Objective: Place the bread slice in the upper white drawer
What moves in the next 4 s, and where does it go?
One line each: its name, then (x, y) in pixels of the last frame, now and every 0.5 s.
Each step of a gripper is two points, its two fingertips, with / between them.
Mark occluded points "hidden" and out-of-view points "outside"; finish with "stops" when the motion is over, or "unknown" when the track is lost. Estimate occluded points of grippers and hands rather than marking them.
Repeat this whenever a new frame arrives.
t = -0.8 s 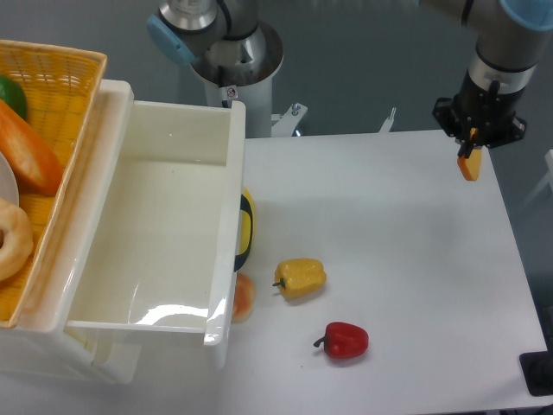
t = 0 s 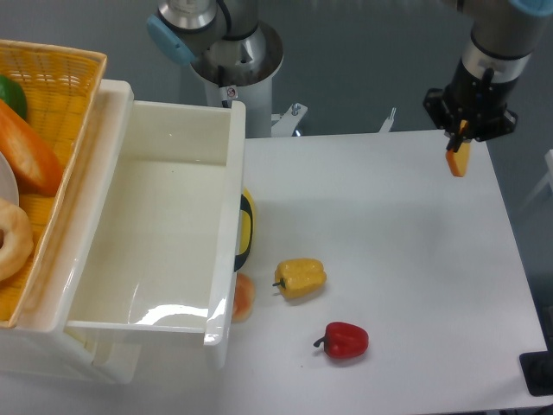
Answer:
orange-yellow bread slice: (459, 156) (395, 158) (332, 160) (272, 170) (223, 209) (189, 248) (200, 277) stops
gripper: (452, 141)/(452, 141) (405, 139)/(405, 139) (343, 151)/(343, 151) (282, 179)/(282, 179) (224, 203)/(224, 203) (222, 228)/(157, 223) (255, 228)/(191, 224) (326, 224)/(265, 218) (412, 204)/(354, 197)

